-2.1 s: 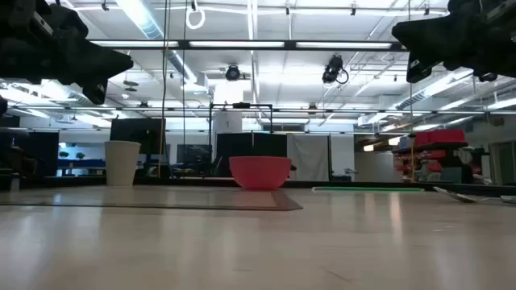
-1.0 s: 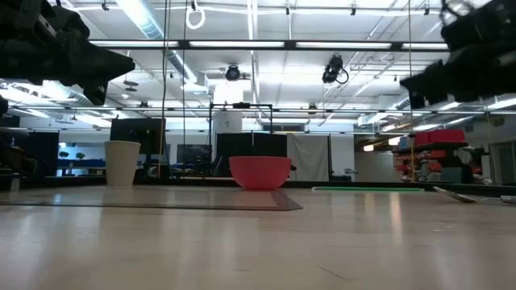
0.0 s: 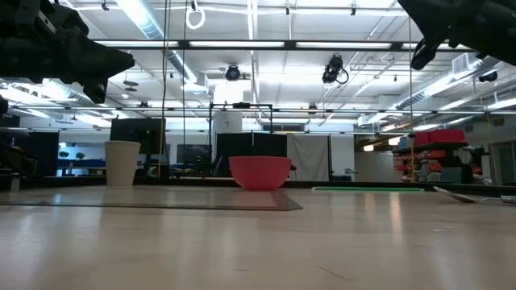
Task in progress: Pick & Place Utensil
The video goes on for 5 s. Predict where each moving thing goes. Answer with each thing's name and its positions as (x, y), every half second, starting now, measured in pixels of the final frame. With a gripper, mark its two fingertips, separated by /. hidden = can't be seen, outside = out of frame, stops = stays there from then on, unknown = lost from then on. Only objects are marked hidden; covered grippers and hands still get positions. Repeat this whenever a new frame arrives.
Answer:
red bowl: (260, 172) (260, 172) (260, 172) (260, 172) (260, 172) (260, 172) (260, 172) (260, 172) (222, 150) (184, 128) (158, 138)
robot's left gripper: (134, 63)/(132, 60) (134, 63)/(132, 60) (131, 65)/(129, 62) (128, 65)/(125, 61) (131, 68)/(129, 65) (131, 68)/(129, 64) (131, 68)/(129, 64) (131, 68)/(129, 64) (127, 46)/(125, 42) (125, 38)/(122, 34) (127, 37)/(124, 33)
robot's right gripper: outside outside (309, 8)/(309, 11) (261, 50)/(268, 57) (248, 129)/(255, 128) (251, 161)/(257, 159) (253, 162)/(256, 160) (257, 163)/(258, 162) (244, 140)/(245, 139) (197, 111)/(196, 111) (184, 137)/(183, 136)

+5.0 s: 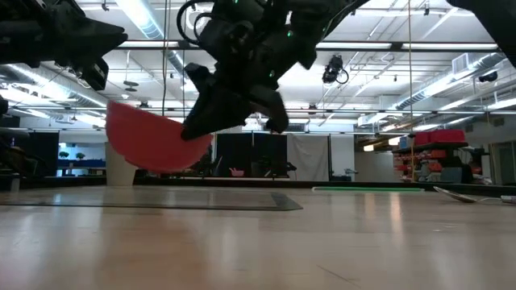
red bowl: (158, 138) (165, 151) (167, 144) (159, 165) (152, 167) stops
robot's right gripper: (184, 137)/(183, 136) (192, 141)/(191, 140) (199, 137)/(199, 137) (187, 151)/(186, 151) (179, 147)/(173, 144) (187, 69)/(179, 67) (324, 56)/(322, 63) (442, 150)/(443, 149) outside outside outside

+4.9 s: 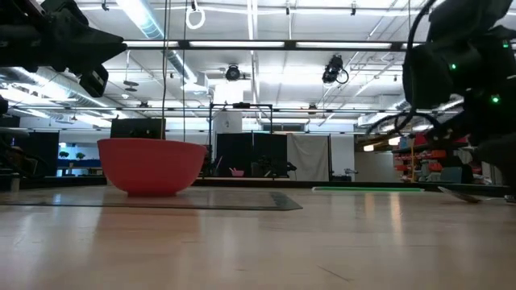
spoon with purple handle: (502, 197) (502, 197) (485, 185) (436, 153) (367, 115) (284, 91) (212, 82) (180, 91) (171, 102) (167, 119) (159, 133)
robot's left gripper: (125, 46)/(122, 42) (125, 46)/(122, 42) (124, 50)/(122, 46) (137, 52)/(134, 47) (165, 54)/(154, 40) (121, 65)/(107, 52) (103, 63)/(96, 54) (108, 63)/(102, 55) (117, 67)/(112, 58) stops
robot's right gripper: outside outside (509, 207)/(508, 205) (417, 144)/(418, 146) (358, 120)/(360, 124) (276, 89)/(278, 92) (193, 82)/(197, 85) (172, 82)/(176, 85) (173, 103)/(176, 104) (166, 123)/(169, 124) (156, 133)/(160, 134)

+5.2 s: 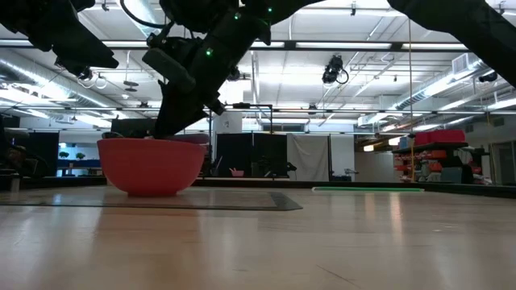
spoon with purple handle: (156, 139) (167, 148) (178, 154) stops
robot's left gripper: (118, 65)/(113, 56) (118, 65)/(113, 56) (118, 64)/(113, 56) (104, 22)/(90, 3) outside outside outside outside outside outside outside
robot's right gripper: (156, 135)/(159, 135) (161, 139)/(164, 139) (160, 131)/(163, 132) (162, 45)/(163, 46) (203, 7)/(204, 9) (201, 5)/(203, 6) (202, 11)/(204, 12) (199, 21)/(201, 22) (197, 26)/(199, 27) (197, 28)/(198, 28) (216, 37)/(217, 37)

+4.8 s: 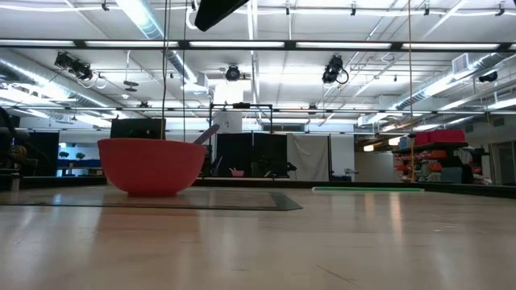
black fork: hidden (10, 107) (72, 88) (114, 99) (121, 129) (120, 136) (125, 140) (127, 143) (124, 143) (120, 145) (117, 147)
robot's left gripper: outside outside (96, 75)/(96, 75) (139, 110)/(139, 109) (143, 133)/(143, 133) (144, 143)/(144, 142) (150, 148)/(150, 148) (150, 149)/(150, 149) (147, 148)/(147, 148) stops
robot's right gripper: (202, 29)/(203, 29) (242, 46)/(243, 47) (266, 56)/(267, 56) (319, 84)/(319, 83) (320, 63)/(321, 63) (316, 62)/(317, 62) (312, 60)/(313, 60) (311, 60)/(312, 60) stops

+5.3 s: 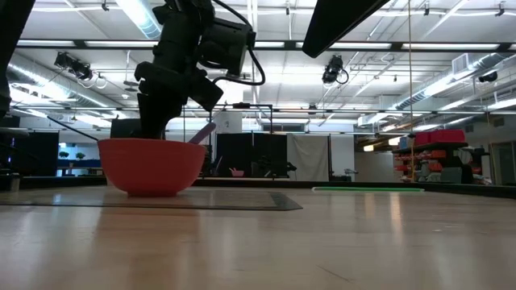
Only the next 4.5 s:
robot's left gripper: (148, 149)/(148, 148) (157, 113)/(156, 113) (153, 58)/(157, 56) (145, 79)/(149, 75) (145, 87)/(148, 83) (131, 101)/(139, 101) (114, 128)/(133, 127) (108, 152)/(138, 146) (101, 157)/(132, 155) (102, 158)/(135, 154)
robot's right gripper: (308, 58)/(309, 58) (308, 58)/(310, 58) (312, 76)/(314, 74) (303, 71)/(313, 61) (301, 88)/(306, 85) (259, 82)/(264, 82) (255, 79)/(260, 80) (255, 78)/(259, 79) (251, 75)/(254, 76) (249, 73)/(251, 74)

